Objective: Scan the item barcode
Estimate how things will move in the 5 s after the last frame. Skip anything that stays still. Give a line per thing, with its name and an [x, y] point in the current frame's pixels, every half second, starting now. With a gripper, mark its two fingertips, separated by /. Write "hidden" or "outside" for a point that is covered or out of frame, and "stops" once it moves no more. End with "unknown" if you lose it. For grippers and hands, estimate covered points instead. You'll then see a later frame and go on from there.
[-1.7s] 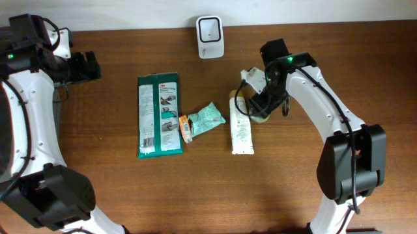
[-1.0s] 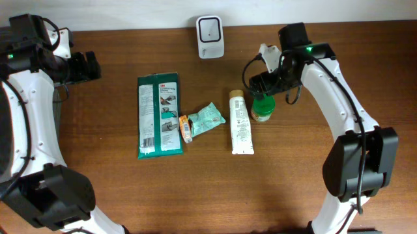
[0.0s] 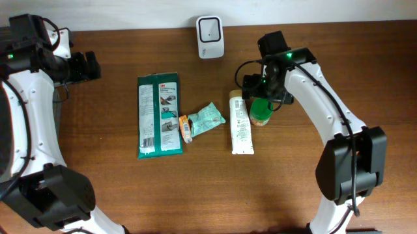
jar with green lid: [261, 112] [260, 112] [261, 112] [261, 112] [262, 111] [262, 110] [261, 110] [261, 110] [261, 110] [235, 88] [222, 69]
robot's right gripper: [245, 96]/[275, 99] [246, 104]/[275, 109] [249, 105]/[274, 109] [254, 109]/[271, 104] [258, 116]/[261, 94] [243, 103]/[269, 95] [249, 107]/[272, 105] [250, 110]/[273, 108] [251, 107]/[273, 105] [250, 93]/[265, 91] [234, 58]/[233, 61]

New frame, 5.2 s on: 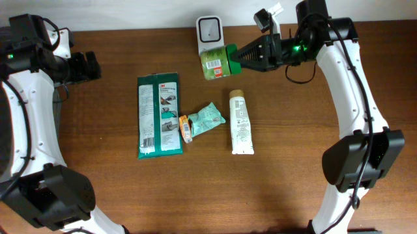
jar with green lid: [220, 62] [215, 40] [210, 17] [213, 14] [222, 24] [266, 64] [308, 102] [308, 102] hidden [309, 101] hidden
white tube with gold cap: [241, 123] [241, 123] [241, 123] [241, 123] [241, 123] [241, 123] [241, 123] [241, 123] [241, 122] [239, 116] [221, 92]
robot's right gripper: [234, 58]/[233, 60] [199, 44]/[211, 35] [202, 16]/[208, 3] [211, 17]/[216, 5] [202, 32]/[211, 20] [301, 87]/[312, 87] [295, 97]/[321, 100] [247, 109]/[264, 111] [238, 127]/[250, 129] [242, 125]/[243, 125] [218, 99]/[218, 99]

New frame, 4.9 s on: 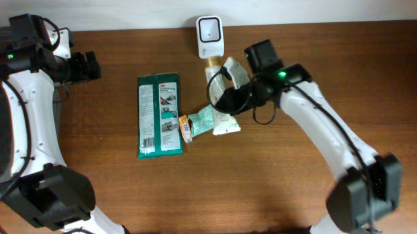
white tube with gold cap: [221, 97] [222, 74] [223, 51] [223, 29] [232, 49] [260, 90] [291, 118] [296, 118] stops
mint green wipes packet: [206, 120] [206, 120] [206, 120] [206, 120] [206, 120] [206, 120] [206, 120] [206, 120] [211, 124] [219, 124] [224, 122]
robot's right gripper: [218, 105]/[218, 105] [228, 85]/[228, 85] [226, 22]/[226, 22] [231, 33]/[232, 32] [232, 40]/[232, 40] [251, 109]/[252, 109] [288, 125]/[299, 124] [233, 87]/[237, 86] [186, 115]/[189, 115] [224, 132]/[229, 130] [230, 113]/[247, 116]

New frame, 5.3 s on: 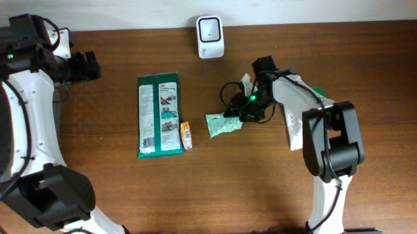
mint green wipes packet: [224, 122] [223, 113] hidden hidden [219, 5] [217, 5] [236, 48] [261, 101] [276, 133] stops
robot's right gripper: [225, 116]/[236, 119] [230, 105]/[230, 105] [249, 82]/[249, 82] outside [213, 8]/[213, 8] [213, 8]/[213, 8] [231, 37]/[231, 37] [273, 118]/[273, 118] [249, 103]/[265, 104] [181, 125]/[204, 121] [181, 138]/[191, 136]

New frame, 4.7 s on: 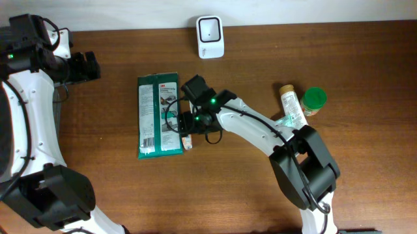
small orange tissue pack: [186, 135] [192, 136] [201, 130] [210, 123] [216, 120] [211, 120] [213, 102] [222, 83] [222, 65] [228, 25] hidden
robot's right gripper: [179, 131]/[200, 127] [188, 140]/[194, 138] [211, 116]/[213, 115] [205, 127]/[213, 121] [221, 121]/[230, 120] [220, 126]/[221, 126] [211, 96]/[211, 96] [231, 84]/[231, 84] [221, 115]/[221, 115] [223, 16]/[224, 16] [219, 27]/[219, 26]

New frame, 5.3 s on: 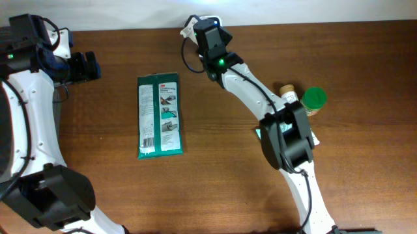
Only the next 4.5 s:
green and white 3M package: [160, 116] [160, 116] [160, 116] [160, 116] [158, 116] [161, 117] [189, 118] [194, 118] stops
robot's left gripper: [67, 76]/[100, 68] [67, 76]/[100, 68] [67, 76]/[100, 68] [67, 76]/[100, 68] [67, 76]/[100, 68] [67, 76]/[100, 68] [67, 76]/[100, 68] [67, 75]/[100, 67] [146, 84]/[146, 84] [182, 117]/[182, 117]
robot's right gripper: [214, 30]/[214, 29] [250, 64]/[250, 64] [269, 107]/[277, 106] [195, 98]/[218, 97] [166, 127]/[180, 126] [174, 133]/[174, 133] [216, 125]/[218, 125] [210, 114]/[224, 113] [211, 115]/[221, 115] [211, 115]/[220, 115]

